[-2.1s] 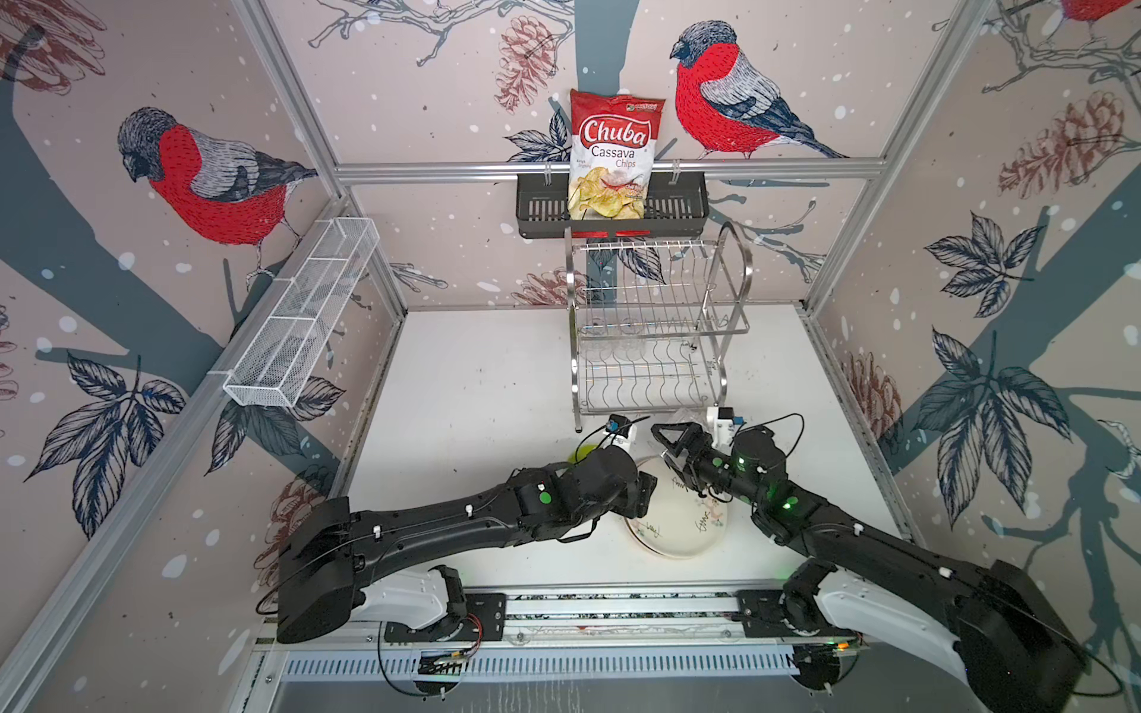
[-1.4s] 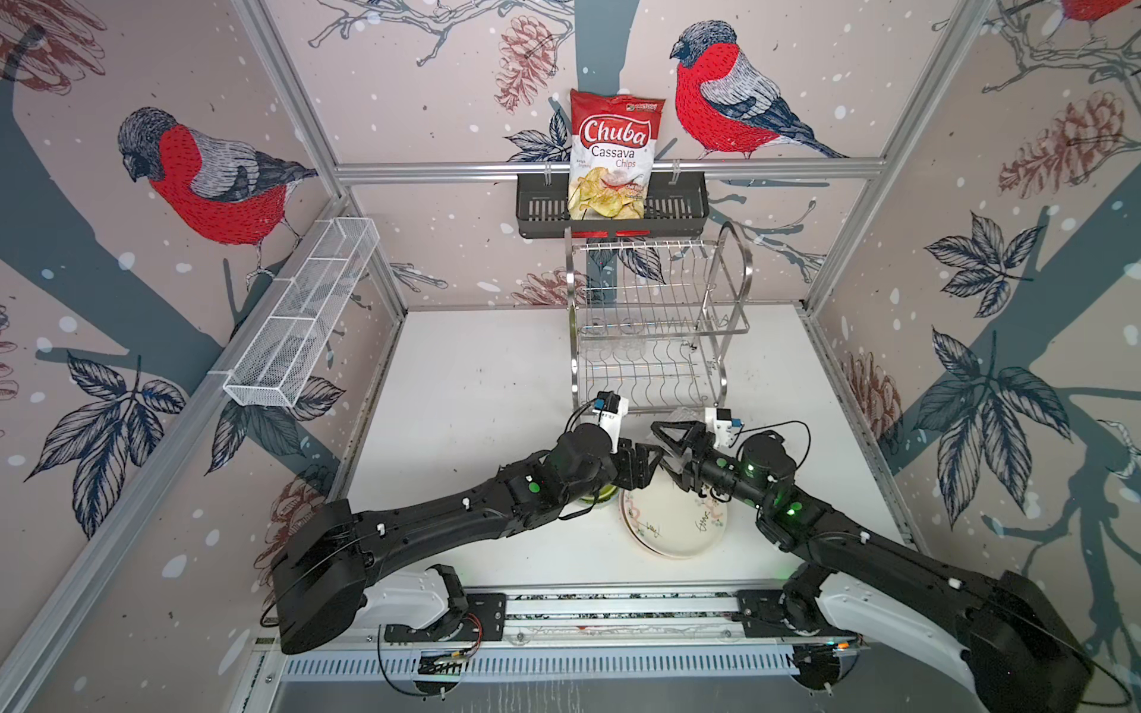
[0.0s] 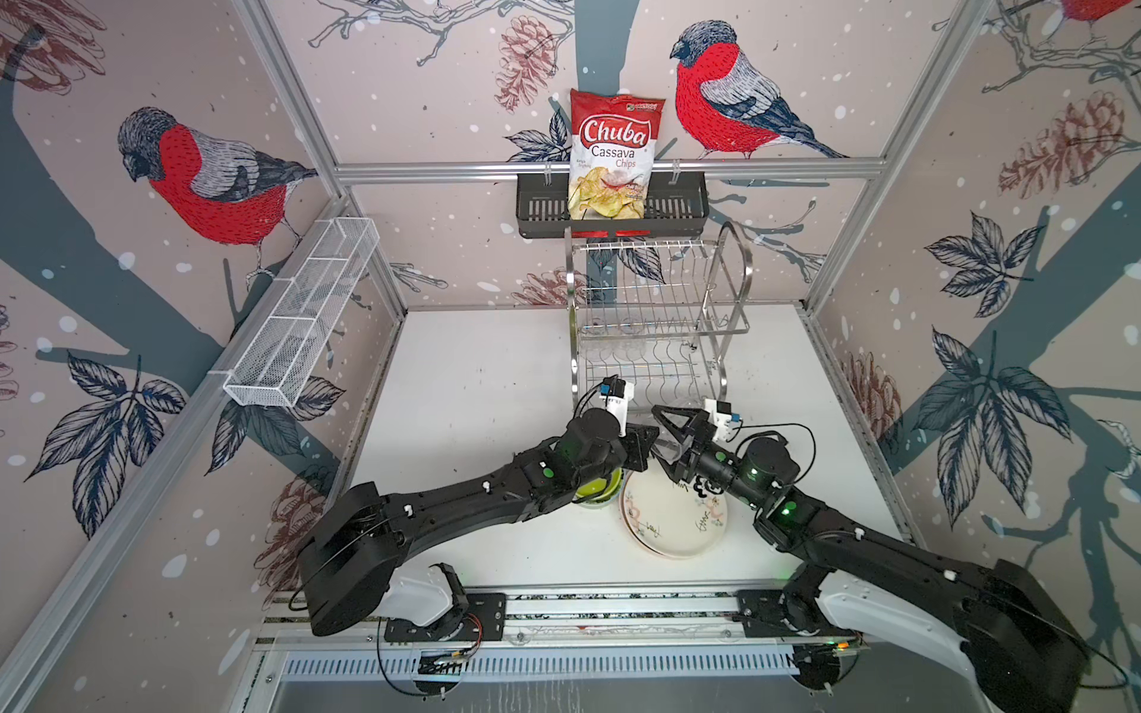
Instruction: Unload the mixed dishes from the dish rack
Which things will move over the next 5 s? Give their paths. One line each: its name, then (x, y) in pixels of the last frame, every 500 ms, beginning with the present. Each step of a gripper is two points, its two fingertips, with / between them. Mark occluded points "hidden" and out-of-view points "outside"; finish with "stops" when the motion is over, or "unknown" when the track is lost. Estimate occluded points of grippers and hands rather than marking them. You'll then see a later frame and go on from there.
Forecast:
robot's left gripper: (658, 432)/(661, 432) (656, 435)/(658, 435) (652, 437)/(654, 437) (649, 432)/(651, 433) (639, 427)/(640, 428) (623, 417)/(625, 418) (610, 415)/(612, 415) (611, 416)/(613, 416) (606, 420)/(608, 420) (616, 420)/(618, 420) (613, 417)/(631, 419)
robot's right gripper: (652, 410)/(647, 440) (652, 417)/(654, 445) (658, 423)/(658, 449) (666, 420)/(665, 447) (683, 414)/(685, 444) (681, 408)/(695, 435) (629, 407)/(655, 409) (633, 414)/(651, 412) (640, 419)/(644, 419) (638, 417)/(650, 416) (648, 421)/(653, 421)

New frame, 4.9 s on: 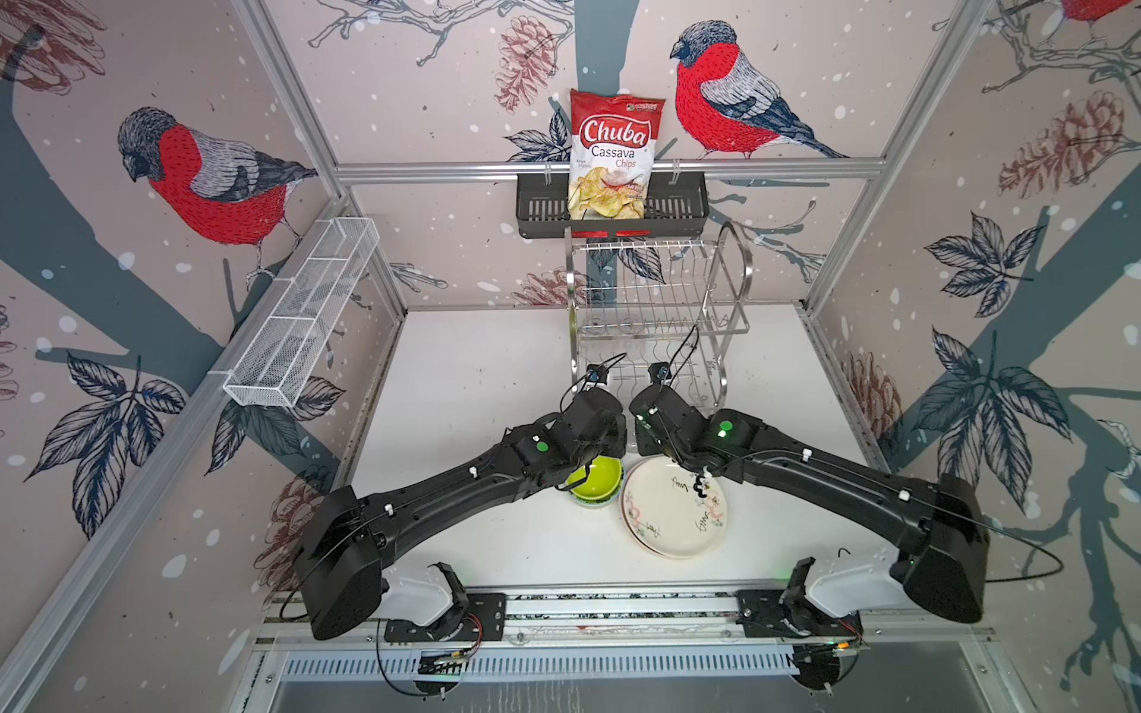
clear drinking glass: (635, 421) (659, 420) (696, 425) (725, 435) (731, 453) (733, 460) (733, 460) (733, 460) (733, 460) hidden (733, 460)
robot's left gripper: (617, 420)/(621, 421) (591, 410)/(621, 412) (564, 402)/(598, 400) (558, 405)/(592, 403) (552, 406)/(587, 402) (551, 406)/(586, 402) (551, 406)/(586, 401) (550, 406)/(584, 401) (544, 407)/(579, 401) (543, 409)/(572, 403) (559, 396)/(587, 390)
robot's right gripper: (646, 421)/(652, 420) (676, 415)/(680, 415) (727, 421)/(731, 422) (743, 443)/(747, 444) (751, 458)/(757, 460) (749, 463)/(756, 466) (746, 457)/(761, 463) (740, 433)/(777, 448) (686, 421)/(731, 426) (645, 411)/(690, 406) (636, 392)/(677, 389)

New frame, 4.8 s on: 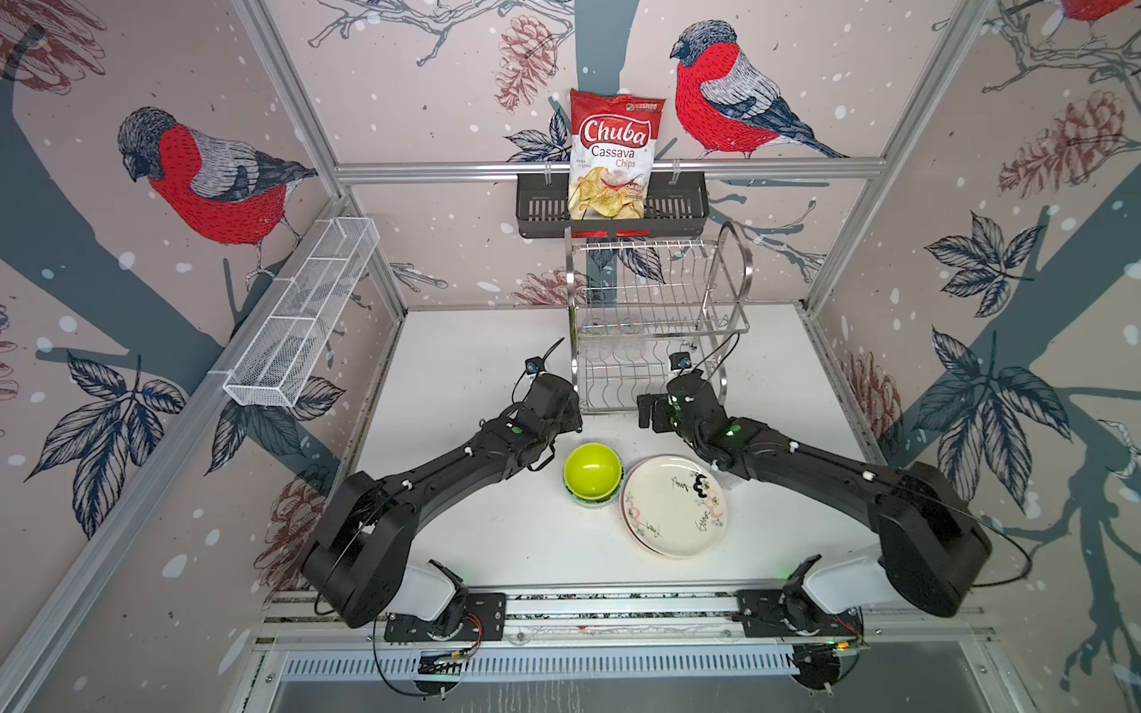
clear drinking glass: (631, 339) (631, 339) (631, 335) (630, 331) (628, 328) (626, 329) (619, 345) (614, 352) (619, 363) (628, 381) (640, 399)
robot's left gripper: (549, 407)/(575, 401) (569, 390)/(589, 386) (577, 383)/(584, 381) (578, 382)/(586, 380) (579, 382)/(586, 380) (580, 381)/(587, 380) (579, 382)/(586, 380) (576, 383)/(584, 381) (562, 403)/(581, 398) (542, 417)/(567, 410) (579, 436)/(613, 436)
robot's right gripper: (638, 399)/(680, 395) (633, 376)/(673, 375) (629, 356)/(668, 355) (620, 335)/(657, 333) (617, 325)/(650, 323) (619, 327)/(648, 325) (612, 355)/(641, 354) (607, 356)/(635, 361) (617, 362)/(644, 370) (631, 374)/(658, 383) (640, 389)/(663, 401)

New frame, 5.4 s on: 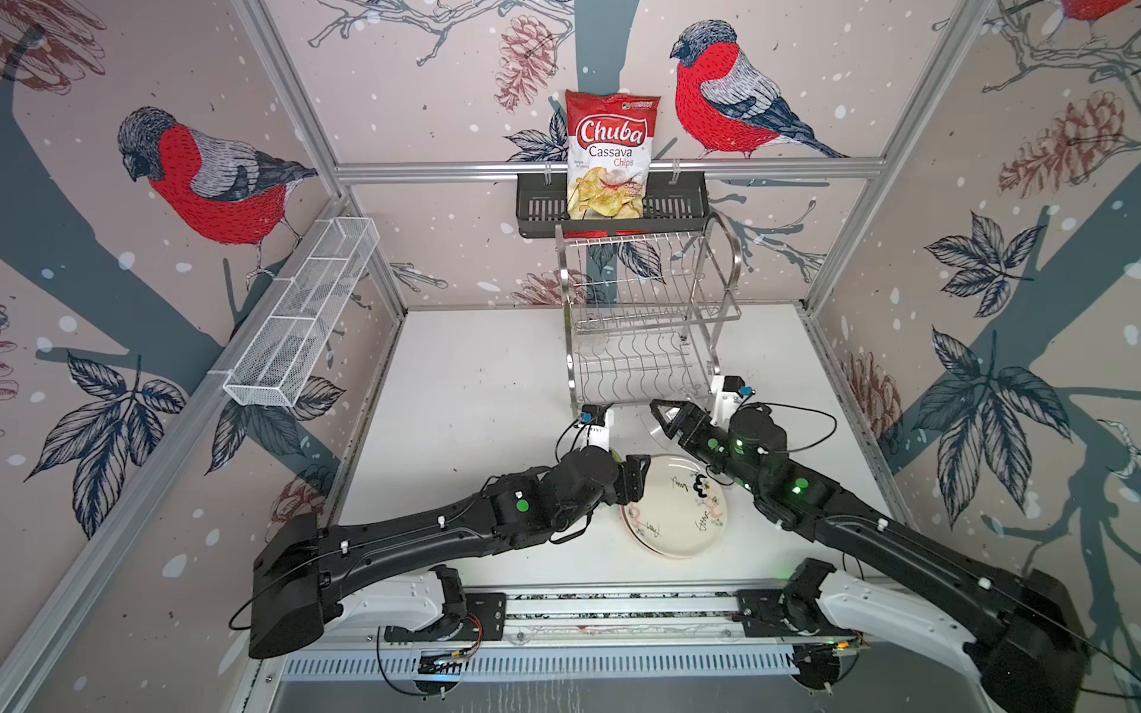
clear drinking glass: (653, 417) (666, 423) (673, 423) (674, 422) (678, 421) (684, 418) (686, 416) (684, 415) (672, 417) (643, 427) hidden
robot's left gripper: (613, 454)/(648, 459) (627, 451)/(661, 458) (630, 447)/(667, 456) (658, 439)/(692, 451) (683, 432)/(698, 438) (700, 424)/(702, 425) (703, 432)/(706, 434) (690, 428)/(693, 429) (679, 437)/(682, 439) (648, 438)/(651, 439) (625, 443)/(627, 444)
robot's right gripper: (653, 403)/(672, 418) (667, 407)/(679, 426) (674, 402)/(682, 425) (669, 399)/(674, 424) (675, 403)/(677, 428) (682, 392)/(678, 418) (689, 398)/(684, 425) (693, 398)/(689, 431) (706, 400)/(705, 432) (710, 410)/(715, 437) (694, 417)/(711, 439)

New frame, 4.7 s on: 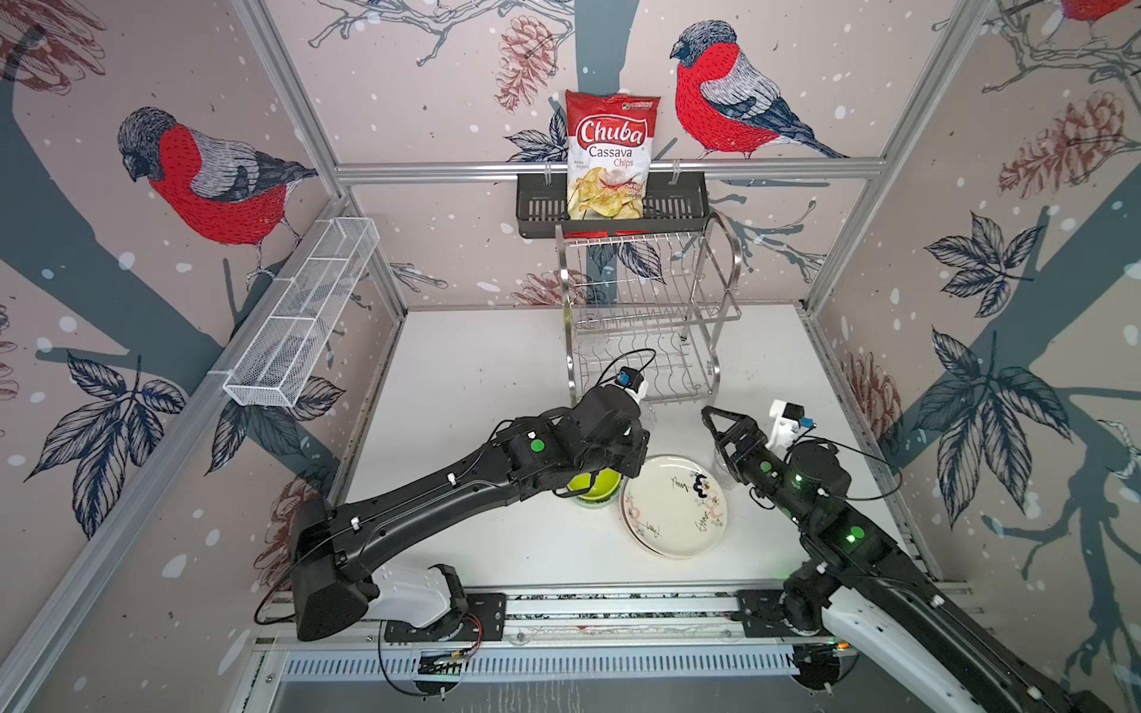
clear drinking glass: (633, 430) hidden hidden hidden (565, 538) (590, 529) stops
robot's left gripper: (642, 437)/(645, 438) (602, 452)/(605, 453) (562, 493)/(565, 494) (551, 531)/(554, 532) (589, 552)/(591, 553) (611, 545)/(614, 547) (611, 542)/(620, 548) (604, 515)/(627, 528) (534, 446)/(580, 449) (521, 415)/(566, 408) (529, 406)/(571, 399)
robot's right gripper: (704, 409)/(715, 434) (687, 419)/(708, 439) (673, 418)/(697, 438) (667, 414)/(692, 432) (656, 417)/(683, 435) (658, 417)/(684, 435) (661, 420)/(687, 439) (661, 410)/(686, 427) (643, 399)/(681, 402) (633, 392)/(674, 390) (622, 396)/(663, 389)

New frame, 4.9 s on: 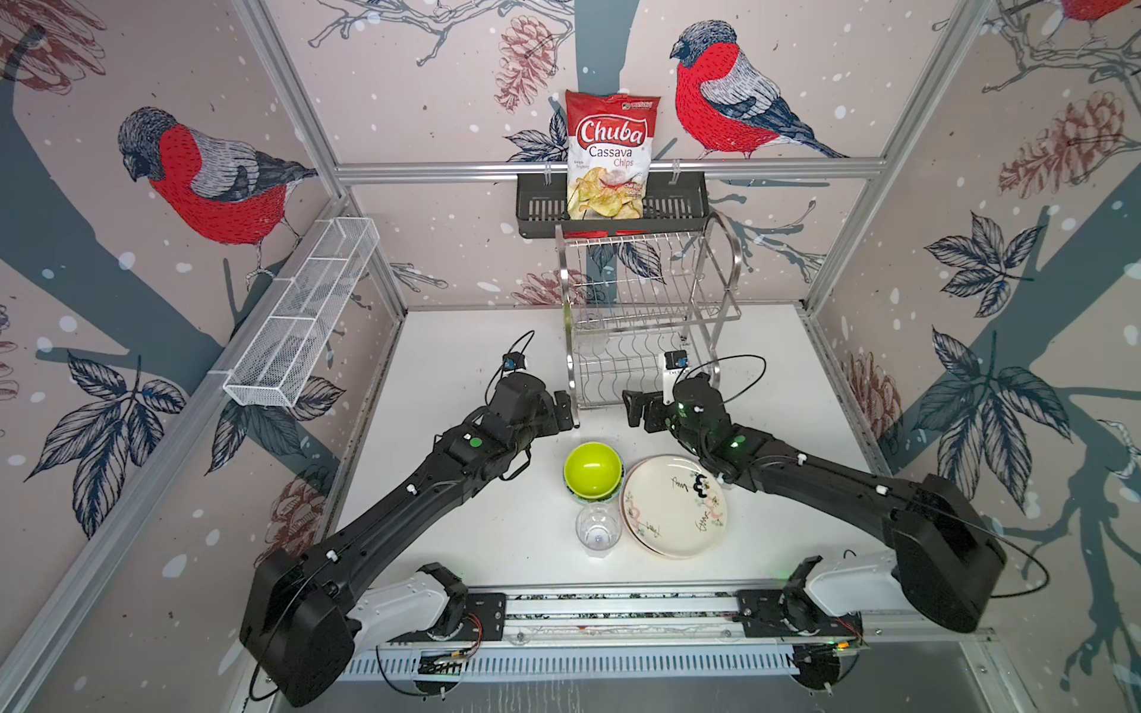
robot's left gripper: (525, 406)/(568, 399) (539, 402)/(576, 396) (563, 386)/(577, 384) stops
robot's right gripper: (624, 394)/(665, 388) (613, 396)/(653, 388) (605, 379)/(643, 372) (590, 359)/(627, 350) (577, 337)/(614, 328) (573, 318)/(609, 310) (577, 321)/(609, 314) (587, 327)/(612, 322) (594, 343)/(618, 341) (600, 346)/(621, 349) (604, 341)/(621, 348)

